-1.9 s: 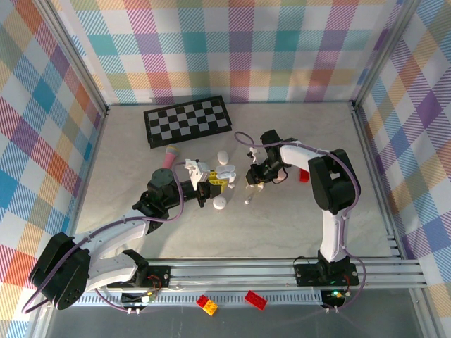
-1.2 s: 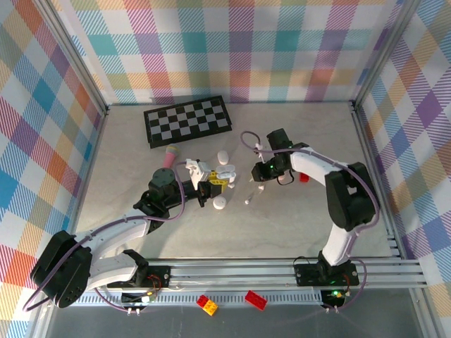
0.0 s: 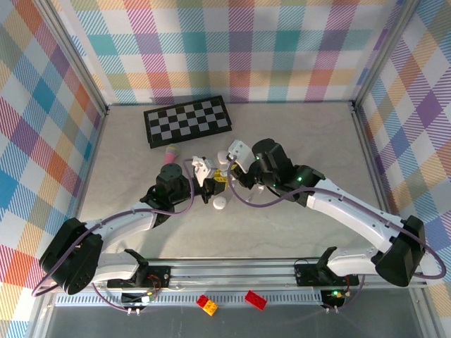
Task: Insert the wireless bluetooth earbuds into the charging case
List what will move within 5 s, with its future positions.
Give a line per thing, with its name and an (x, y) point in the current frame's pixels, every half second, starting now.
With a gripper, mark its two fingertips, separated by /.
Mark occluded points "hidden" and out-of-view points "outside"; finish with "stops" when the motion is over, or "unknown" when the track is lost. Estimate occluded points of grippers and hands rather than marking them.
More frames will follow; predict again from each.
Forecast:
white earbud: (231, 169) hidden hidden hidden (224, 169) stops
robot's right gripper: (232, 167)/(235, 163) (227, 168)/(229, 164) (225, 168)/(227, 164) (226, 174)/(232, 166) (258, 163)/(271, 157) (264, 178)/(274, 180) (259, 184)/(266, 185) (258, 185)/(265, 187) (259, 186)/(264, 187) (260, 187)/(264, 187) (265, 175)/(269, 175)

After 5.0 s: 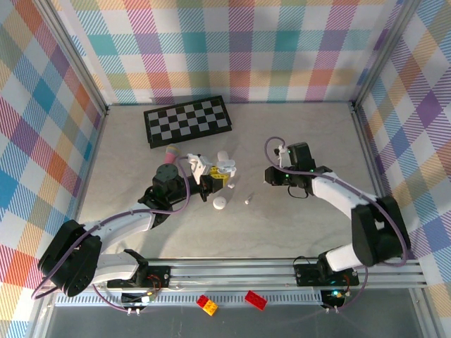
white rectangular charging case: (225, 166) (229, 170) (230, 172) (230, 172) (230, 172) (230, 171) (230, 171) (230, 173) stops
white earbud: (266, 181) (252, 170) (240, 169) (234, 172) (233, 173) (233, 175) (233, 175) (233, 176) (233, 177) hidden hidden
robot's right gripper: (265, 176)/(269, 176) (254, 161)/(258, 159) (239, 167)/(242, 163) (237, 169)/(240, 166) (236, 172)/(239, 168) (234, 176)/(241, 167) (229, 163)/(239, 156) (231, 170)/(236, 165) (235, 173)/(242, 163) (231, 177)/(236, 168) (233, 178)/(239, 167)

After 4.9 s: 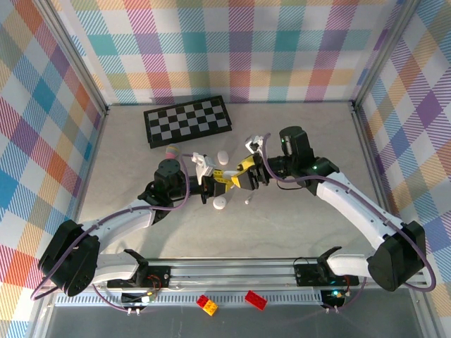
white rectangular charging case: (230, 175) (231, 175) (231, 174) (240, 170) (246, 164) (246, 160) stops
robot's left gripper: (230, 178)/(232, 181) (231, 178)/(232, 181) (231, 178)/(233, 180) (224, 167)/(234, 184) (217, 167)/(231, 184) (209, 173)/(226, 189) (204, 172)/(224, 184) (208, 162)/(228, 165) (213, 157)/(228, 154) (216, 160)/(227, 158) (220, 165)/(228, 166)
robot's right gripper: (233, 179)/(238, 169) (233, 181)/(237, 173) (235, 179)/(237, 175) (241, 170)/(243, 168) (248, 162)/(251, 163) (243, 158)/(251, 161) (248, 159)/(261, 163) (253, 169)/(266, 173) stops

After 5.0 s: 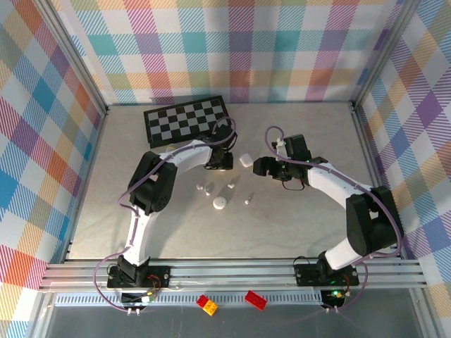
white oval charging case: hidden hidden (242, 177) (249, 178) (251, 179) (251, 174) (253, 169) (262, 181) (275, 203) (278, 207) (278, 207)
robot's left gripper: (220, 165)/(228, 165) (223, 174)/(230, 177) (238, 179)/(242, 184) (248, 181)/(250, 187) (251, 180)/(253, 187) (247, 177)/(251, 194) (245, 162)/(253, 186) (243, 157)/(252, 182) (241, 160)/(250, 185) (237, 160)/(247, 184) (229, 162)/(239, 187)
robot's right gripper: (254, 169)/(268, 172) (254, 170)/(267, 173) (256, 171)/(265, 179) (253, 174)/(259, 183) (249, 178)/(253, 184) (250, 179)/(252, 182) (256, 164)/(257, 167) (268, 169)/(270, 172) (274, 201)/(277, 205) (278, 191)/(291, 203) (265, 195)/(286, 198)

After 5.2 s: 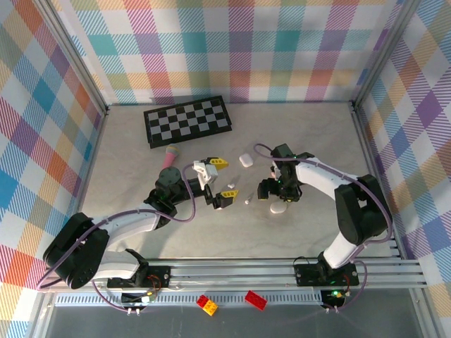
white oval charging case: (278, 207) (274, 212) (272, 213) (271, 207) (266, 190) (263, 176) (261, 176) (260, 175) (259, 173) (259, 172) (259, 166)
robot's left gripper: (228, 165)/(238, 190) (227, 168)/(237, 192) (226, 169)/(236, 193) (225, 169)/(236, 193) (237, 175)/(251, 192) (255, 173)/(265, 182) (261, 176)/(265, 180) (257, 174)/(258, 177) (258, 178)/(258, 180) (258, 175)/(258, 180) (242, 160)/(250, 178)
robot's right gripper: (262, 199)/(283, 200) (259, 213)/(279, 215) (263, 209)/(279, 208) (265, 210)/(274, 209) (263, 180)/(270, 184) (261, 169)/(266, 174) (260, 167)/(269, 175) (263, 168)/(270, 169) (260, 172)/(262, 172) (261, 170)/(262, 170) (264, 161)/(265, 163)

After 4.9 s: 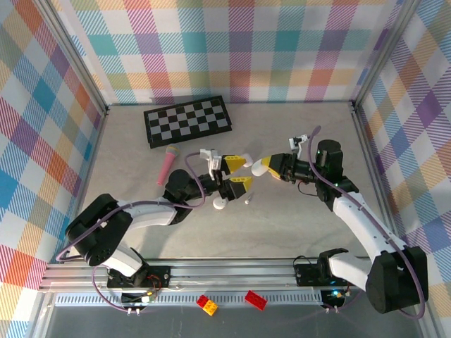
white oval charging case: (259, 168) (259, 162) (259, 161) (259, 161) (260, 161) (260, 160) (261, 159) (262, 159) (261, 162) (256, 171) (253, 179)
robot's left gripper: (245, 161)/(251, 178) (240, 158)/(251, 179) (244, 155)/(255, 177) (253, 153)/(262, 171) (257, 154)/(264, 169) (259, 157)/(264, 168) (260, 155)/(266, 166) (261, 156)/(266, 165) (263, 159)/(266, 168) (254, 167)/(257, 176) (253, 178)/(254, 186)
robot's right gripper: (263, 162)/(265, 165) (264, 156)/(264, 160) (263, 155)/(263, 159) (264, 157)/(264, 162) (265, 156)/(264, 160) (265, 155)/(265, 159) (265, 154)/(265, 159) (266, 154)/(265, 158) (266, 153)/(266, 167) (269, 152)/(278, 160) (251, 181)/(262, 163)

